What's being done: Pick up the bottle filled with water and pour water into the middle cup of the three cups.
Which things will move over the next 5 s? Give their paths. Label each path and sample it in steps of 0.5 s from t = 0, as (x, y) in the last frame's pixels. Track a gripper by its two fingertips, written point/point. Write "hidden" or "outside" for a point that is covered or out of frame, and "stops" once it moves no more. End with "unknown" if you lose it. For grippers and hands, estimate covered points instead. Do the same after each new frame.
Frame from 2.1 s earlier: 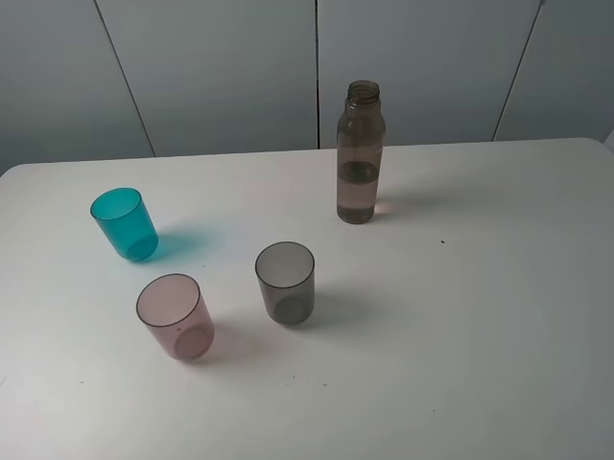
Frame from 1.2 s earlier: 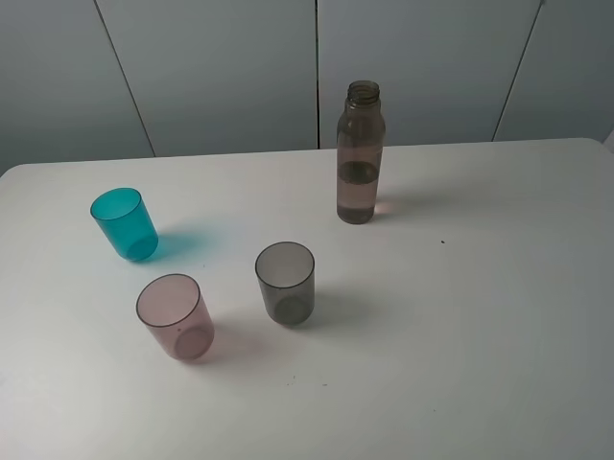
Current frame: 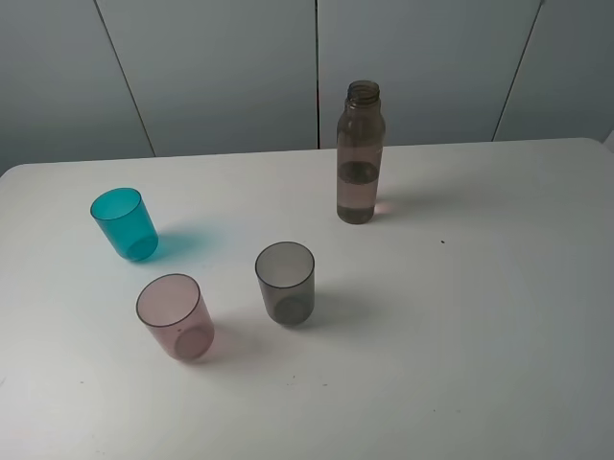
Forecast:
black robot gripper: outside outside outside (487, 105)/(487, 95) (382, 161)/(386, 155) (367, 195)/(376, 188) (359, 199)/(378, 192) (352, 202)/(379, 196) (337, 192)/(393, 172) (324, 185)/(379, 164) (318, 180)/(371, 159)

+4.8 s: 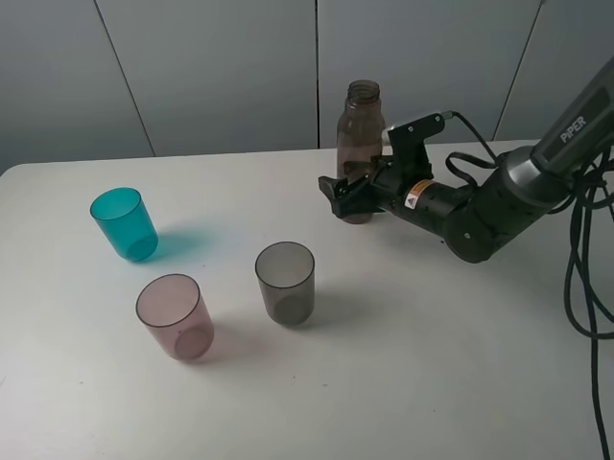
smoky brown transparent bottle: (360, 153) (360, 153) (360, 153) (359, 153) (358, 152) (358, 151) (354, 151) (345, 135) (282, 93) (222, 117) (203, 142)
black robot gripper: (319, 181)/(373, 160) (315, 179)/(368, 158) (312, 168)/(365, 148) (311, 166)/(364, 146) (310, 165)/(363, 145) (310, 164)/(362, 145) (319, 161)/(357, 149) (309, 149)/(347, 135) (247, 119)/(286, 93) (193, 148)/(228, 113) (185, 178)/(208, 134)

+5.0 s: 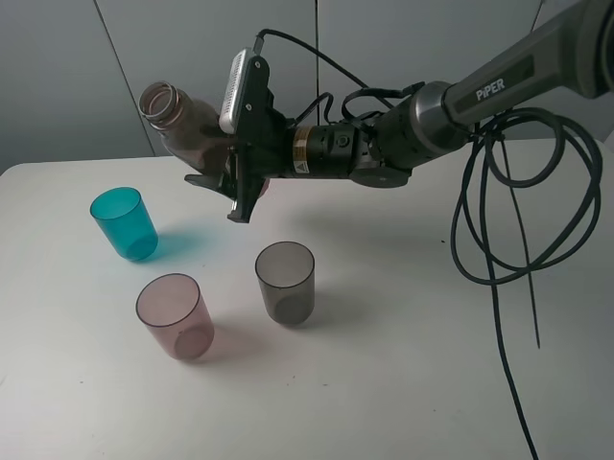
smoky brown transparent bottle: (203, 142) (204, 169) (200, 169) (198, 169) (200, 173) (203, 173) (203, 182) (205, 196) (207, 206) (204, 209) (202, 209)
black robot gripper: (185, 178)/(208, 134) (188, 202)/(210, 159) (181, 201)/(204, 158) (181, 203)/(202, 158) (184, 204)/(201, 155) (190, 201)/(201, 151) (197, 208)/(195, 157) (202, 223)/(188, 170) (205, 232)/(187, 180) (206, 234)/(180, 182) (207, 231)/(177, 178)

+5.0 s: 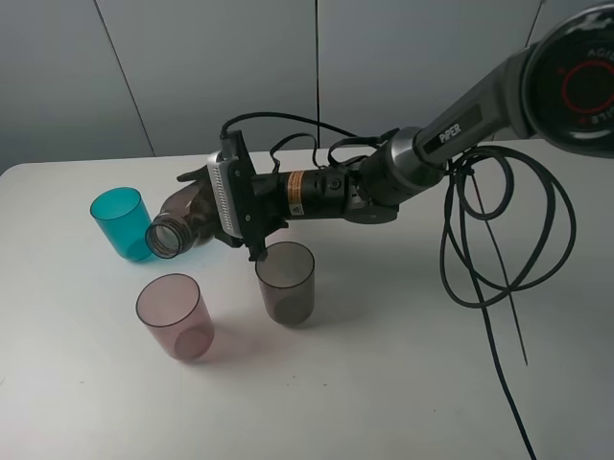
smoky brown transparent bottle: (202, 209) (201, 206) (197, 206) (191, 207) (187, 207) (185, 206) stops
black robot gripper: (207, 232)/(177, 178) (208, 226)/(178, 174) (206, 224)/(172, 173) (204, 222)/(166, 173) (201, 220)/(161, 172) (200, 218)/(157, 172) (199, 217)/(154, 172) (199, 217)/(153, 173) stops

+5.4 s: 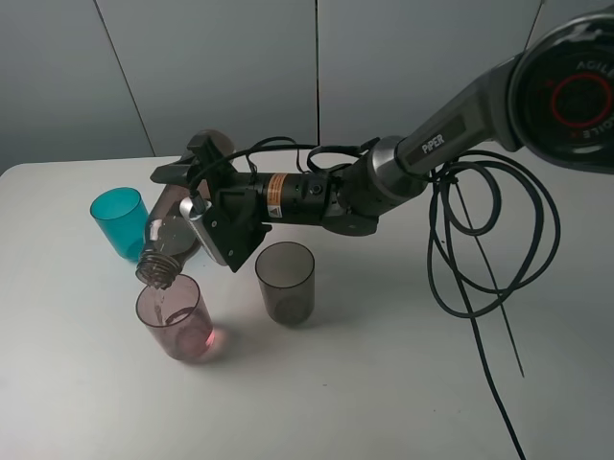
smoky brown transparent bottle: (182, 208) (183, 208) (184, 208) (184, 208) (183, 207) (182, 207) (182, 206) (181, 202) (181, 199) (183, 197) (184, 191)
black robot gripper: (200, 218)/(151, 177) (200, 217)/(150, 178) (201, 216)/(149, 180) (201, 215)/(148, 180) (200, 215)/(147, 179) (200, 215)/(147, 179) (200, 214)/(147, 179) (198, 209)/(145, 175) (199, 206)/(145, 172) (200, 201)/(145, 171) (201, 194)/(143, 167)

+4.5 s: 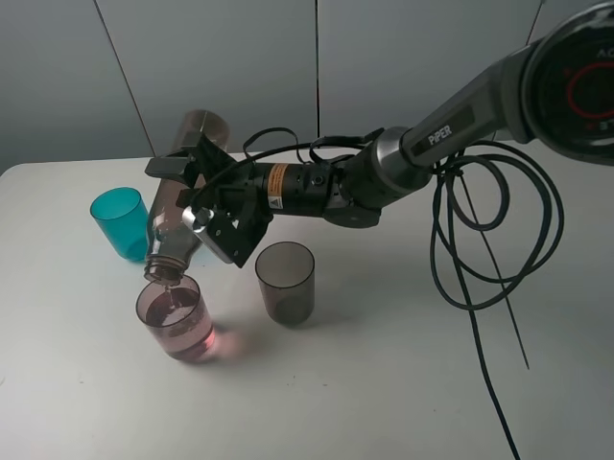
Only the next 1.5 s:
black robot gripper: (201, 201)/(145, 171) (201, 194)/(143, 167) (197, 194)/(143, 160) (191, 196)/(142, 153)

